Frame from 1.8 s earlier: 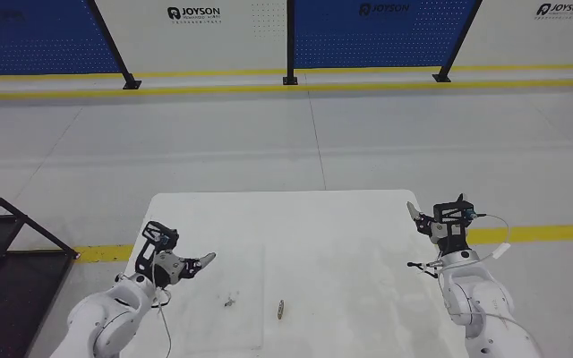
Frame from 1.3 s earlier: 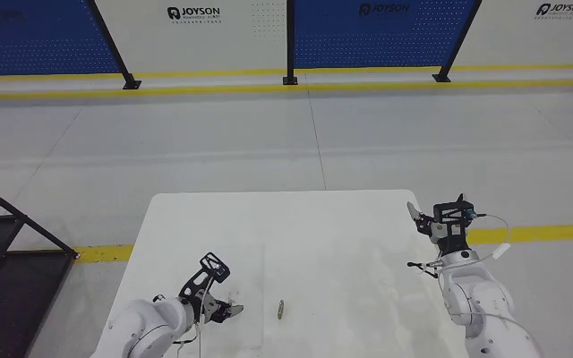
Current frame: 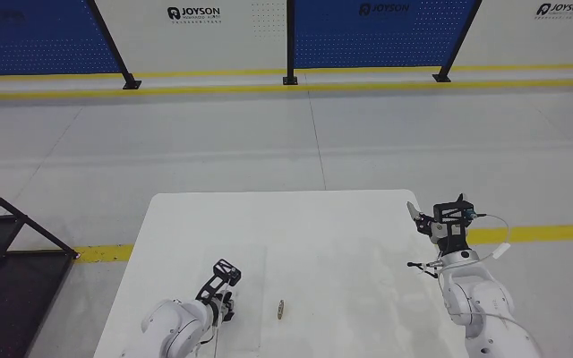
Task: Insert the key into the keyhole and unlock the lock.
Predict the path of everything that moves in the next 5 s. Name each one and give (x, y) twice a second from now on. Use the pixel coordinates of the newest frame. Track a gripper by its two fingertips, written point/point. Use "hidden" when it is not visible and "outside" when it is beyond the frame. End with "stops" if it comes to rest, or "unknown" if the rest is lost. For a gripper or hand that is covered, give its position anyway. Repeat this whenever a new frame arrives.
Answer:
small silver key: hidden hidden hidden (237, 264) (243, 259) (243, 259) (243, 259) (243, 259) (244, 259) (251, 260) (251, 259)
brass padlock: (281, 310) (281, 310) (281, 310) (281, 310) (281, 310) (281, 310) (281, 310) (282, 306) (289, 287) (310, 264) (306, 263)
robot's left gripper: (229, 301)/(232, 303) (228, 295)/(228, 295) (225, 282)/(226, 283) (236, 258)/(236, 258) (241, 256)/(241, 257) (241, 256)/(241, 257) (241, 256)/(241, 257) (241, 256)/(241, 257) (242, 255)/(242, 255) (249, 258)/(250, 259) (253, 257)/(253, 257)
robot's right gripper: (405, 205)/(462, 198) (405, 205)/(462, 198) (405, 205)/(462, 198) (405, 205)/(463, 198) (316, 279)/(357, 243) (277, 336)/(312, 292) (264, 329)/(300, 294) (273, 312)/(282, 303) (284, 280)/(285, 280) (306, 260)/(307, 260) (301, 253)/(302, 252)

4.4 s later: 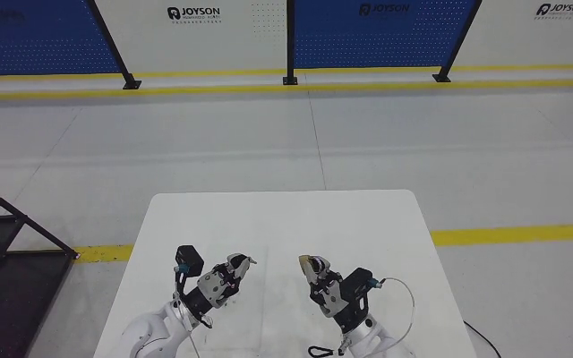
small silver key: (251, 260) (251, 260) (251, 256) (256, 255) (262, 258) (265, 261) (266, 262) (268, 263) (267, 262) stops
brass padlock: (310, 264) (308, 264) (297, 262) (290, 263) (289, 264) (289, 264) (290, 265) (290, 265) (292, 263) stops
robot's left gripper: (249, 258)/(250, 259) (250, 258)/(250, 258) (247, 255)/(247, 256) (251, 252)/(251, 252) (256, 255)/(256, 255) (262, 259)/(262, 259) (262, 261)/(261, 261) (262, 260)/(262, 261) (263, 260)/(263, 260) (260, 258)/(259, 258) (257, 257)/(257, 257)
robot's right gripper: (306, 260)/(307, 259) (304, 257)/(305, 257) (288, 252)/(288, 252) (287, 259)/(287, 259) (287, 259)/(287, 259) (287, 259)/(287, 259) (287, 259)/(287, 259) (287, 259)/(287, 259) (286, 258)/(286, 257) (288, 255)/(288, 254) (292, 254)/(292, 254)

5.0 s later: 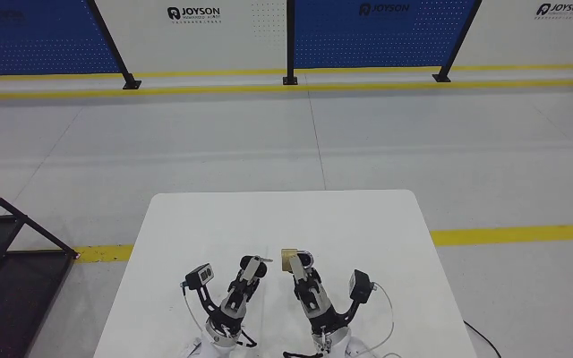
small silver key: (263, 260) (256, 255) (265, 256) (272, 255) (275, 253) (276, 252) (275, 252) (274, 252) (274, 253) (277, 254) (280, 256)
robot's left gripper: (257, 257)/(257, 257) (251, 254)/(250, 254) (261, 257)/(261, 257) (266, 254)/(266, 254) (270, 250)/(269, 251) (270, 251)/(270, 252) (273, 252)/(273, 253) (269, 247)/(265, 254) (268, 247)/(266, 251) (269, 248)/(269, 248) (271, 250)/(271, 250)

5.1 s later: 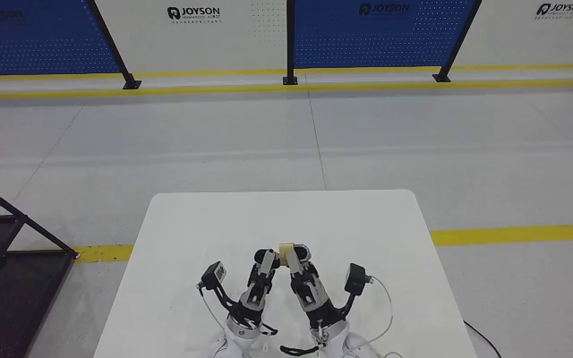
small silver key: (280, 256) (286, 254) (292, 254) (293, 256) (289, 260) (288, 261) (287, 263) (287, 264) (287, 264) (289, 266) (290, 268)
brass padlock: (292, 254) (300, 252) (306, 251) (306, 252) (301, 256) (299, 257) stops
robot's left gripper: (272, 250)/(272, 251) (267, 245)/(265, 257) (261, 249)/(255, 272) (273, 256)/(269, 267) (278, 257)/(275, 266) (281, 261)/(280, 265) (280, 264)/(280, 264) (282, 265)/(282, 266) (283, 265)/(283, 265) (287, 270)/(287, 270) (287, 271)/(288, 272)
robot's right gripper: (287, 250)/(287, 249) (296, 247)/(296, 246) (302, 246)/(303, 246) (303, 247)/(303, 247) (297, 251)/(298, 251) (295, 253)/(295, 252) stops

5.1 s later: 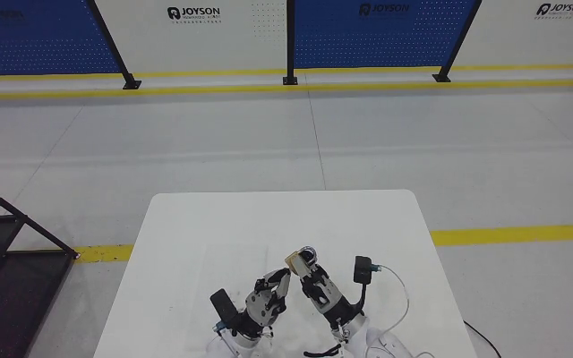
robot's left gripper: (287, 272)/(288, 272) (280, 267)/(285, 279) (284, 269)/(284, 277) (284, 269)/(284, 276) (285, 273)/(285, 274) (281, 270)/(281, 270) (282, 269)/(282, 269) (282, 268)/(282, 269) (283, 271)/(283, 272) (283, 272)/(284, 272) (276, 265)/(289, 284)

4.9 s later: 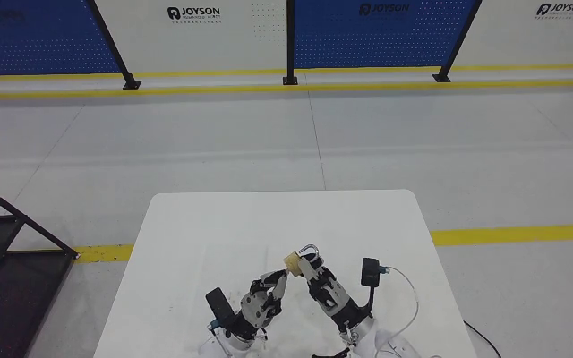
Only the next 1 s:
small silver key: (288, 269) (275, 281) (262, 292)
brass padlock: (298, 260) (282, 271) (266, 282)
robot's left gripper: (282, 270)/(286, 276) (238, 260)/(252, 298) (197, 263)/(219, 282)
robot's right gripper: (299, 258)/(299, 258) (301, 252)/(302, 252) (264, 279)/(264, 279)

